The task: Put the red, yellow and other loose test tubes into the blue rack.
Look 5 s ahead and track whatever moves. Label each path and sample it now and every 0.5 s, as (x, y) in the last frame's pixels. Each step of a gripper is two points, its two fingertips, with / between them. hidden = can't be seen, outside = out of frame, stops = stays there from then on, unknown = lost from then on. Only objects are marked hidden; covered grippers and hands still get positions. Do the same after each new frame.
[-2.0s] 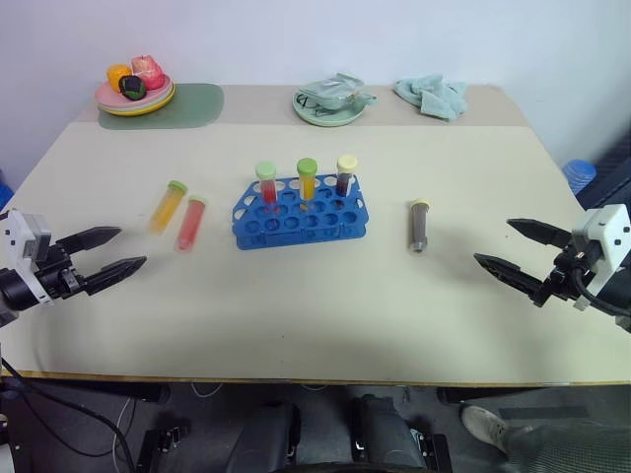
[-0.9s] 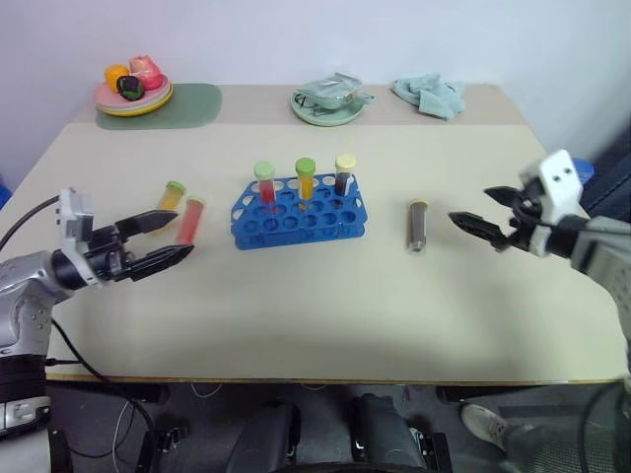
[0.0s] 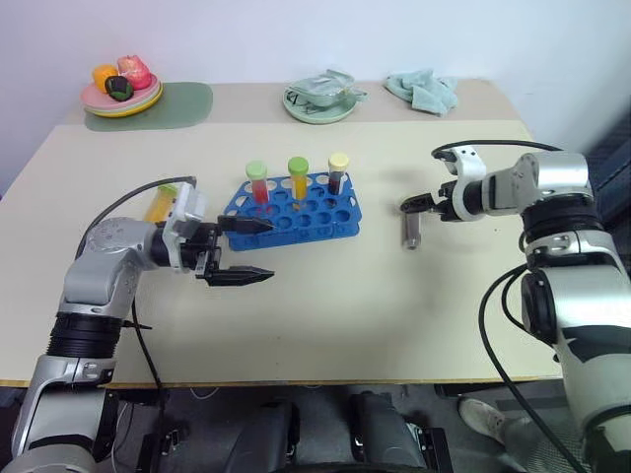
brown test tube with cream cap: (412, 223) (412, 223) (431, 224) (403, 180) (366, 170) (343, 185) (333, 188) (338, 194) (338, 202) (343, 202) (348, 202)
left gripper: (274, 227)/(275, 273) (283, 236)/(283, 281) (286, 242)/(287, 287) (268, 234)/(276, 275) (250, 230)/(263, 268) (234, 236)/(251, 275) (229, 239)/(247, 278) (223, 234)/(243, 271) (208, 215)/(232, 244) (195, 209)/(207, 224) (184, 208)/(191, 216)
right gripper: (408, 200)/(400, 208) (419, 205)/(397, 211) (426, 207)/(412, 212) (410, 158)/(386, 163) (379, 147)/(350, 151) (355, 166)/(329, 168) (346, 170)/(321, 172) (352, 170)/(324, 174) (360, 155)/(322, 180) (351, 165)/(331, 208) (347, 172)/(338, 224)

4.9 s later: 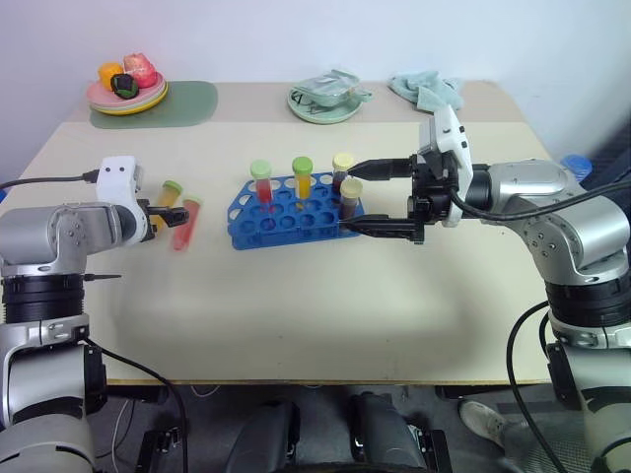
red test tube with pale green cap: (185, 224) (185, 223) (184, 222) (188, 222) (193, 223) (183, 216) (191, 163) (217, 151) (254, 156) (293, 163) (307, 183)
left gripper: (184, 209)/(188, 217) (184, 204)/(201, 213) (183, 200)/(213, 210) (186, 200)/(215, 209) (187, 204)/(203, 207) (183, 199)/(193, 202) (184, 146)/(201, 152) (204, 134)/(224, 142) (239, 140)/(257, 145) (281, 145)/(295, 149) (299, 166)/(312, 174)
right gripper: (347, 171)/(338, 224) (348, 172)/(339, 223) (348, 173)/(339, 223) (348, 169)/(338, 221) (347, 172)/(336, 222) (348, 174)/(336, 223) (346, 172)/(335, 222) (351, 171)/(340, 220) (368, 180)/(350, 228) (396, 209)/(368, 250) (425, 225)/(389, 261)

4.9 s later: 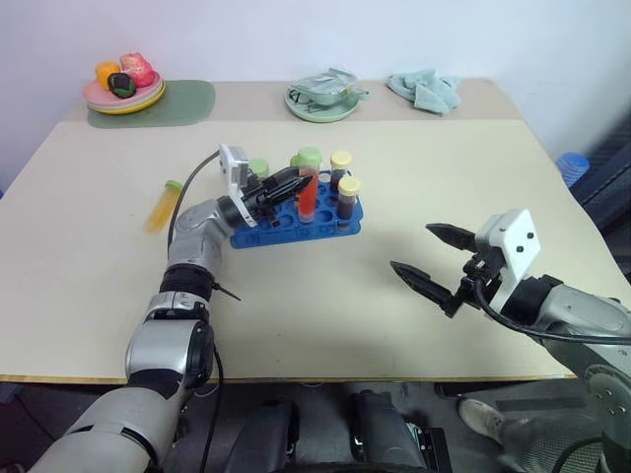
red test tube with pale green cap: (309, 185) (302, 174) (295, 163) (252, 138) (195, 157) (205, 204) (205, 211) stops
left gripper: (301, 169)/(314, 176) (292, 156)/(305, 163) (283, 144)/(297, 150) (238, 121)/(250, 122) (191, 144)/(198, 144) (211, 186)/(220, 195) (193, 187)/(201, 196) (168, 179)/(179, 185) (162, 180)/(181, 189) (160, 190)/(181, 202) (157, 199)/(173, 207)
right gripper: (426, 226)/(389, 262) (423, 221)/(387, 258) (420, 217)/(385, 254) (417, 214)/(384, 251) (401, 213)/(372, 250) (393, 212)/(364, 249) (371, 206)/(348, 250) (344, 192)/(329, 246) (344, 184)/(329, 238) (349, 184)/(333, 237) (351, 186)/(334, 239)

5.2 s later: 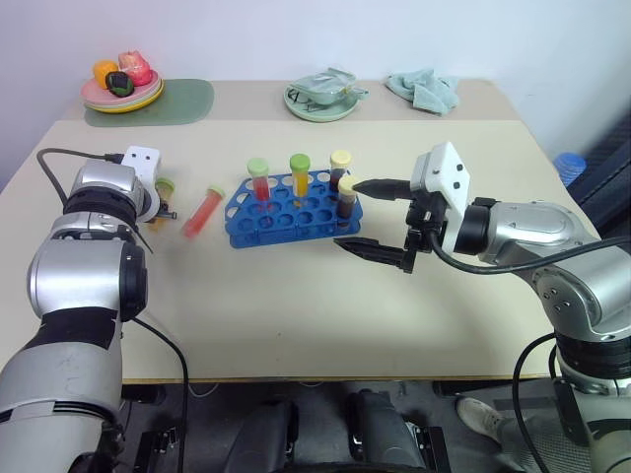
yellow test tube with green cap: (160, 204) (156, 116) (219, 119) (303, 164) (317, 184) (313, 190) (310, 196) stops
left gripper: (155, 202)/(168, 207) (153, 124)/(167, 126) (213, 129)/(232, 130) (295, 166)/(312, 172) (308, 184)/(323, 193) (304, 190)/(320, 200) (300, 196)/(317, 206) (295, 197)/(318, 218) (291, 198)/(317, 223) (277, 173)/(303, 196) (274, 170)/(295, 186)
right gripper: (351, 187)/(333, 239) (356, 189)/(337, 240) (366, 190)/(345, 238) (397, 209)/(365, 250) (414, 212)/(375, 250) (415, 216)/(376, 253) (416, 219)/(378, 256) (412, 213)/(375, 252) (405, 211)/(371, 250) stops

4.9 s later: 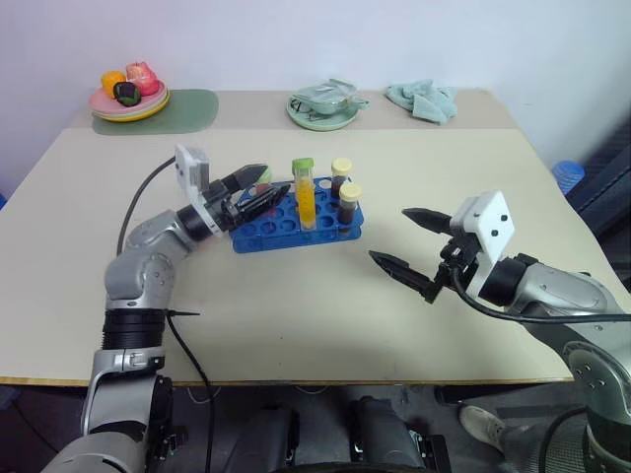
yellow test tube with green cap: (306, 194) (305, 194) (308, 194) (311, 194) (310, 194) (308, 195) (309, 201) (310, 208) stops
left gripper: (268, 167)/(291, 185) (298, 182)/(311, 189) (311, 183)/(320, 188) (316, 182)/(324, 186) (311, 182)/(321, 188) (304, 183)/(320, 192) (302, 176)/(321, 193) (302, 167)/(323, 193) (266, 143)/(293, 164) (243, 162)/(268, 178) (219, 180)/(244, 192)
right gripper: (401, 211)/(369, 251) (399, 210)/(367, 250) (416, 213)/(382, 253) (430, 218)/(394, 257) (431, 215)/(394, 254) (429, 210)/(391, 248) (429, 211)/(391, 250) (428, 215)/(391, 253) (422, 216)/(387, 255) (417, 215)/(383, 254) (411, 214)/(378, 254)

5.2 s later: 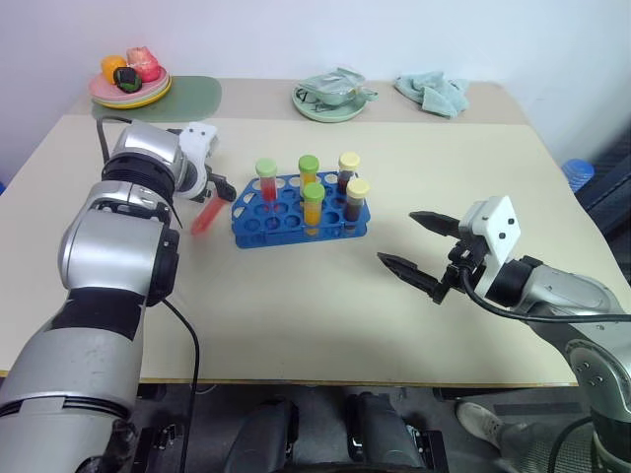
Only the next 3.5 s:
red test tube with pale green cap: (210, 212) (211, 190) (213, 163) (244, 183) (278, 193) (273, 196) (270, 207) (267, 217)
left gripper: (210, 187)/(234, 198) (212, 172)/(229, 179) (214, 147)/(222, 151) (240, 169)/(251, 174) (271, 178)/(284, 186) (264, 184)/(279, 192) (260, 197)/(276, 207) (254, 207)/(273, 221)
right gripper: (409, 214)/(377, 253) (409, 212)/(377, 251) (409, 210)/(377, 248) (423, 221)/(388, 258) (436, 232)/(397, 267) (441, 236)/(401, 269) (442, 239)/(404, 271) (445, 240)/(407, 273)

